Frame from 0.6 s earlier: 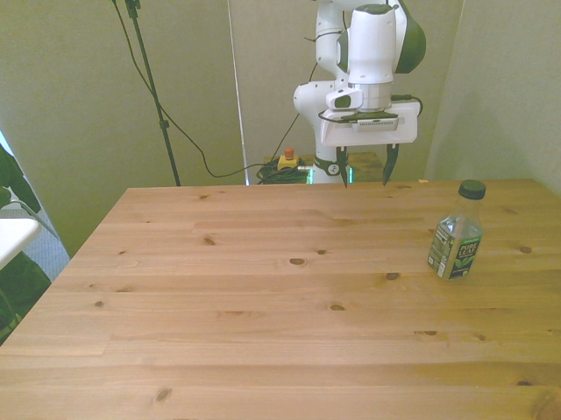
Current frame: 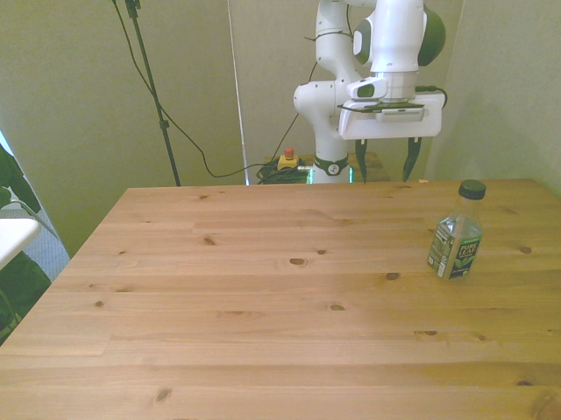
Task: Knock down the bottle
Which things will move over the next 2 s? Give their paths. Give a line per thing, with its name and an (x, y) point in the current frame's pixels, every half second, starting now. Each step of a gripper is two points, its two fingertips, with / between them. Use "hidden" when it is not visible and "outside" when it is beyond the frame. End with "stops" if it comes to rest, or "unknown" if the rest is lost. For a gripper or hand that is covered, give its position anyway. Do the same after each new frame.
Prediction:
clear plastic bottle with green label: (458, 236) (458, 236) (458, 236) (482, 264) (496, 280)
gripper: (366, 179)/(402, 177) (395, 181)/(426, 181) (429, 188)/(442, 188) (470, 209)/(471, 209) (498, 247)/(498, 247)

